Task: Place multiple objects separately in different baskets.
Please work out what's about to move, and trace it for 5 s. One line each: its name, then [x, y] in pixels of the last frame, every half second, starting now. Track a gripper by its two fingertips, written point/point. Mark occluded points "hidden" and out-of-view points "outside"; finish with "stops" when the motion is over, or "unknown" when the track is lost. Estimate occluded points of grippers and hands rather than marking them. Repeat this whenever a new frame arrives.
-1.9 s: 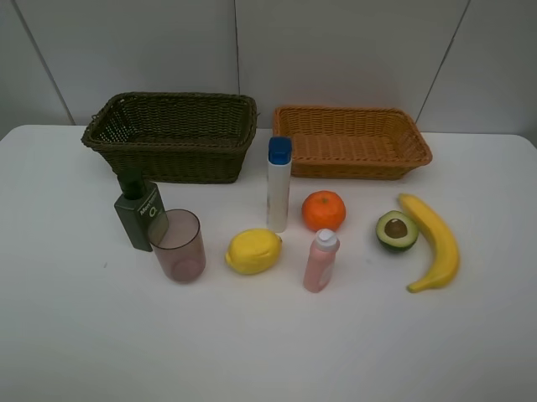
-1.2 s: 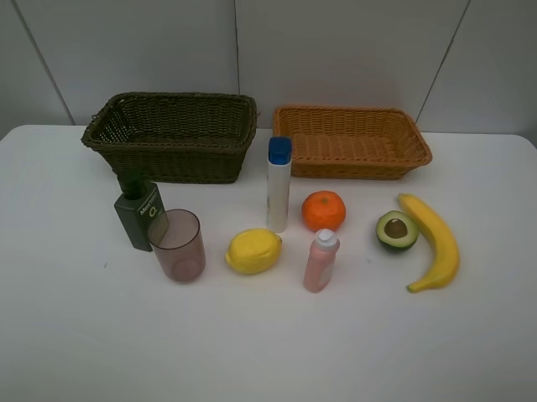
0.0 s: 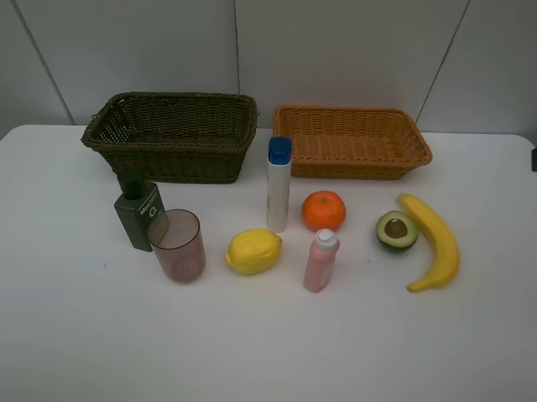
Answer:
avocado half: [397, 231] [397, 231] [397, 231] [397, 231] [397, 231] [397, 230] [398, 230] [390, 226] [392, 229] [387, 227] [382, 226]
black robot gripper: outside [464, 187]/[535, 188] [440, 222]/[513, 223] [429, 232]/[496, 231] [422, 240]/[486, 238] [420, 245]/[483, 243] [417, 250]/[479, 247] [416, 252]/[477, 248] [420, 249]/[472, 245] [433, 247]/[462, 243] [437, 247]/[460, 243]

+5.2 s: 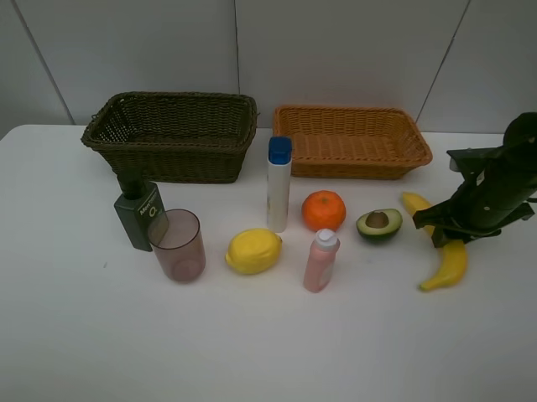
yellow banana: [444, 240] [445, 238] [456, 215] [465, 171] [455, 124] [408, 112] [376, 112] [373, 113] [374, 114] [357, 132] [342, 144]
black robot gripper: [436, 247]/[460, 243] [437, 245]/[461, 241] [448, 223]/[473, 219] [457, 180]/[483, 174] [449, 133]/[473, 123] [405, 121]/[424, 111] [374, 120]/[391, 110] [370, 122]/[387, 113] [370, 124]/[388, 115] [370, 128]/[388, 122] [365, 131]/[385, 128]

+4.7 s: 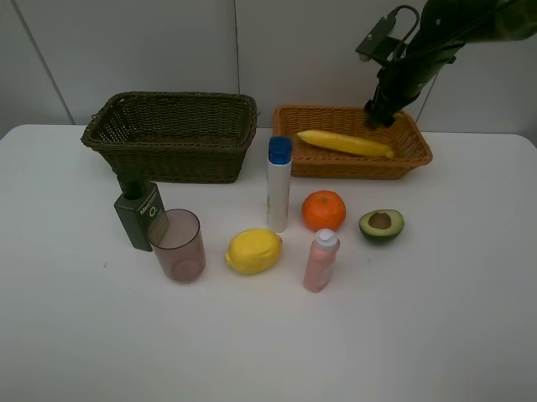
black robot gripper: [371, 130]/[388, 126] [362, 132]/[382, 130] [368, 132]/[389, 126] [378, 139]/[410, 122] [386, 155]/[430, 130] [383, 184]/[431, 161] [369, 213]/[419, 192] [362, 231]/[413, 213] [360, 229]/[414, 217] [357, 234]/[415, 231] [357, 235]/[412, 234]

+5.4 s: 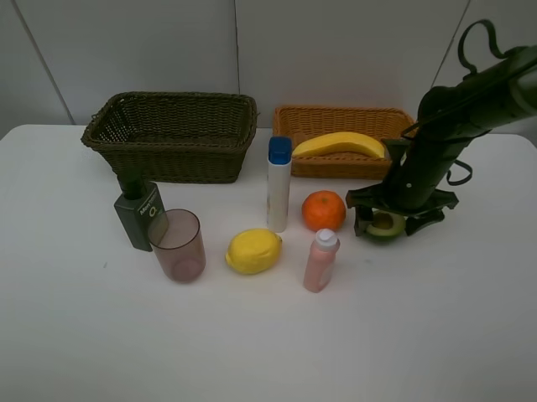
avocado half: [383, 226] [388, 226] [390, 226] [398, 220] [409, 200] [409, 155] [392, 125] [377, 109] [375, 117] [373, 120] [368, 129]
black robot gripper: [358, 236]/[409, 235] [365, 237]/[409, 234] [366, 238]/[411, 234] [374, 232]/[420, 228] [383, 212]/[432, 208] [382, 166]/[432, 164] [368, 134]/[414, 132] [356, 117]/[398, 115] [356, 125]/[395, 123] [355, 126]/[396, 124] [353, 128]/[397, 126]

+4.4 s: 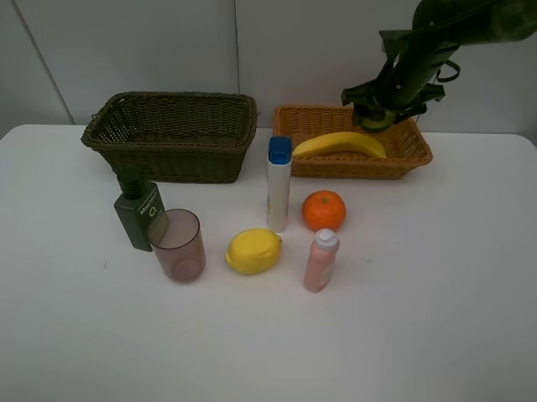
avocado half: [375, 118] [369, 126] [363, 134] [358, 142] [358, 142] [358, 142] [358, 142] hidden hidden hidden hidden
black robot gripper: [356, 125]/[395, 123] [353, 127]/[397, 125] [351, 130]/[399, 128] [348, 131]/[399, 128] [340, 129]/[394, 122] [341, 154]/[396, 143] [324, 183]/[376, 166] [308, 207]/[359, 190] [302, 219]/[350, 203] [300, 222]/[349, 206] [300, 228]/[348, 212]

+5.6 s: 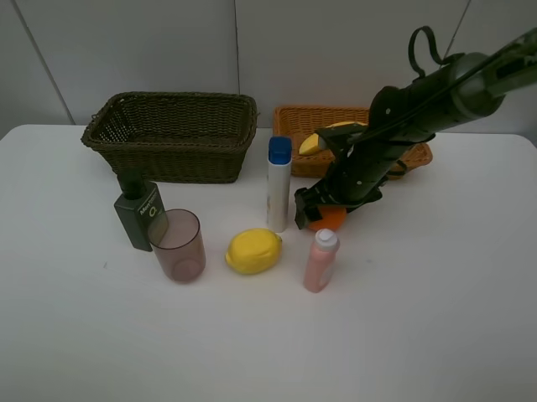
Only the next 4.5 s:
orange: [324, 211] [325, 212] [326, 212] [327, 212] [331, 204] [340, 183] [353, 153] [366, 116] [363, 103] [352, 113]
black robot gripper: [300, 229]/[348, 213] [303, 227]/[347, 212] [305, 226]/[347, 212] [306, 226]/[348, 212] [309, 218]/[352, 203] [316, 197]/[362, 180] [326, 167]/[375, 149] [339, 128]/[388, 113] [338, 113]/[384, 102] [329, 122]/[372, 111]

